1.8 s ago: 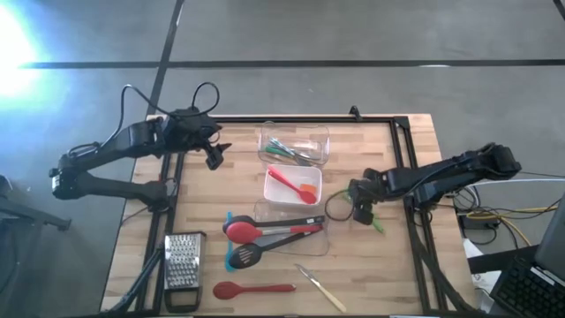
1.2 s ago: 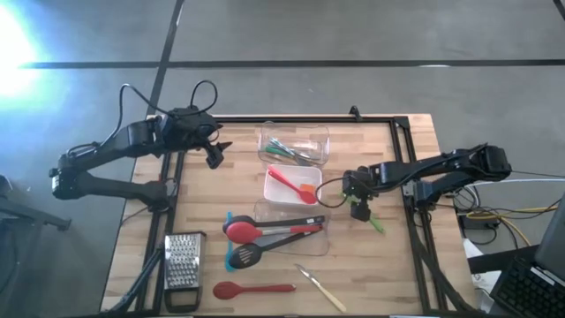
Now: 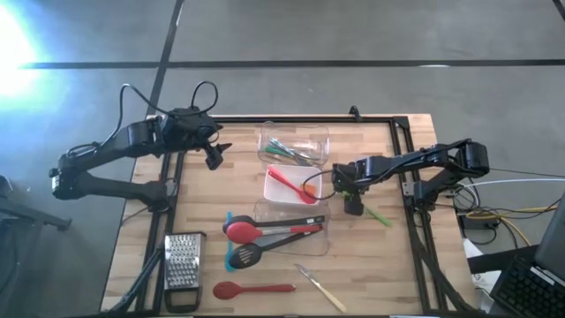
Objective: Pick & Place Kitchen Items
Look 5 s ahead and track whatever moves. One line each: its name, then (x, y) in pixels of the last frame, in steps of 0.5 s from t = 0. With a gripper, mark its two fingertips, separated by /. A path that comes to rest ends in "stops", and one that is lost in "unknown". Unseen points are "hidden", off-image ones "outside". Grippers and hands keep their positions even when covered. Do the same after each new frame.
green silicone spatula: (365, 208) (365, 203) (365, 198) (365, 193) (356, 180) (346, 167) (336, 155) (331, 156) (326, 156) (320, 157) (311, 157)
robot's left gripper: (222, 126)/(231, 142) (222, 126)/(231, 143) (222, 127)/(231, 143) (224, 128)/(232, 144) (228, 130)/(236, 146) (230, 128)/(239, 144) (267, 130)/(272, 147) (302, 142)/(301, 160) (323, 149)/(319, 168) (327, 159)/(325, 167) (325, 163)/(325, 165)
robot's right gripper: (348, 204)/(349, 195) (347, 198)/(347, 197) (343, 192)/(343, 192) (343, 190)/(343, 190) (341, 189)/(341, 189) (332, 174)/(332, 174) (329, 146)/(329, 146) (321, 150)/(321, 150) stops

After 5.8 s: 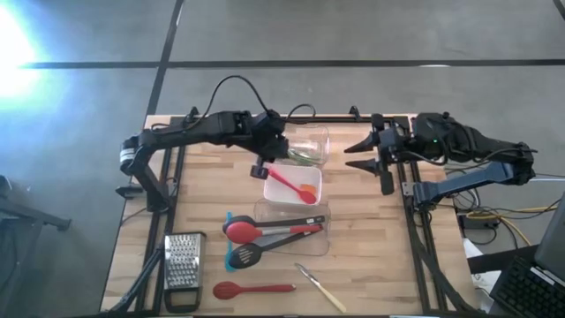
green silicone spatula: (298, 156) (295, 162) (293, 166) hidden hidden hidden hidden hidden (290, 184) stops
robot's left gripper: (281, 153)/(280, 155) (267, 152)/(266, 153) (270, 165)/(270, 166) (275, 170)/(274, 171) (279, 174)/(278, 175) (279, 176)/(278, 177) (280, 170)/(280, 171) (283, 168)/(280, 172) (283, 161)/(280, 167) (260, 149)/(261, 153) (249, 152)/(250, 155)
robot's right gripper: (345, 164)/(344, 154) (345, 163)/(345, 154) (345, 163)/(345, 153) (346, 164)/(346, 156) (345, 167)/(345, 157) (343, 167)/(343, 158) (343, 168)/(343, 159) (343, 169)/(343, 159) (343, 169)/(343, 160) (343, 185)/(342, 178) (338, 233)/(337, 230)

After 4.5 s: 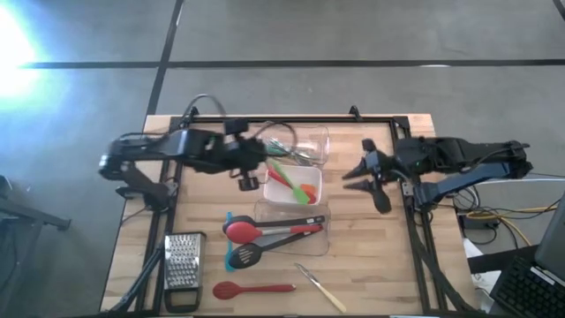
robot's left gripper: (260, 149)/(261, 153) (249, 152)/(250, 155) stops
robot's right gripper: (343, 185)/(342, 178) (338, 233)/(337, 230) (333, 254)/(333, 251) (339, 277)/(339, 273) (333, 286)/(334, 278) (339, 309)/(342, 299) (336, 308)/(340, 298) (331, 300)/(334, 291) (330, 305)/(333, 297) (329, 306)/(332, 299) (318, 303)/(322, 298)

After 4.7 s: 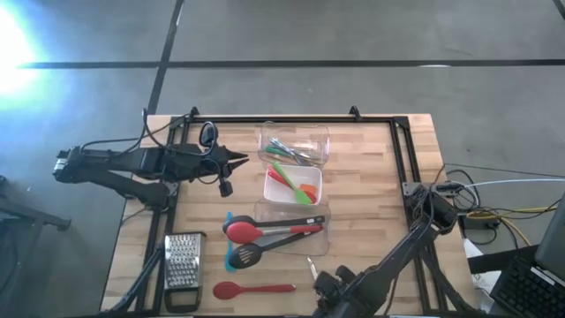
robot's right gripper: (319, 303)/(322, 297) (320, 303)/(324, 298) (314, 299)/(316, 295) (315, 307)/(320, 296) outside/(321, 316) (318, 310)/(325, 299) (321, 305)/(328, 296) (330, 291)/(336, 283) (337, 294)/(339, 288) (341, 297)/(342, 294) (343, 308)/(343, 305)

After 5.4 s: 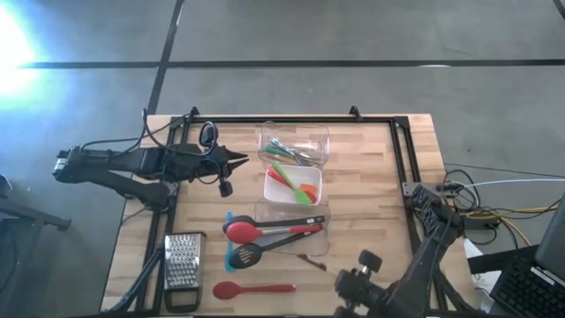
knife with pale yellow handle: (328, 271) (328, 232) (327, 204) (323, 192) (311, 182) (299, 172) (296, 169) (296, 168) (287, 160) (276, 150) (289, 137)
robot's left gripper: (247, 155)/(248, 158) (246, 158)/(246, 161) (258, 168)/(259, 170) (292, 156)/(295, 171) (304, 158)/(302, 177) (304, 159)/(299, 177) (303, 163)/(300, 172) (302, 167)/(301, 170) (295, 162)/(294, 165) (276, 150)/(276, 154) (283, 135)/(282, 138)
robot's right gripper: (339, 280)/(340, 277) (336, 236)/(337, 234) (335, 206)/(335, 203) (323, 189)/(324, 186) (308, 179)/(308, 176) (295, 174)/(295, 171) (297, 173)/(298, 171) (297, 175)/(297, 172) (300, 185)/(302, 173) (326, 184)/(329, 174) (351, 165)/(354, 160)

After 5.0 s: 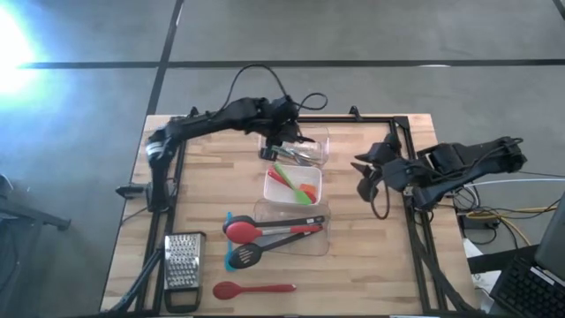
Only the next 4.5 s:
knife with pale yellow handle: (289, 137) (294, 141) (293, 150) (292, 154) stops
robot's left gripper: (283, 135)/(282, 138) (289, 136)/(288, 138) (287, 140)/(286, 142) (286, 151)/(285, 153) (288, 149)/(285, 155) (288, 130)/(284, 141) (265, 105)/(267, 118) (241, 141)/(244, 153) (230, 193)/(228, 203) (232, 239)/(228, 249)
robot's right gripper: (351, 165)/(354, 160) (362, 162)/(365, 158) (365, 163)/(368, 159) (364, 162)/(366, 159) (362, 162)/(365, 159) (362, 165)/(364, 161) (362, 165)/(364, 162) (362, 165)/(364, 162) (361, 165)/(363, 163) (354, 170)/(355, 167)

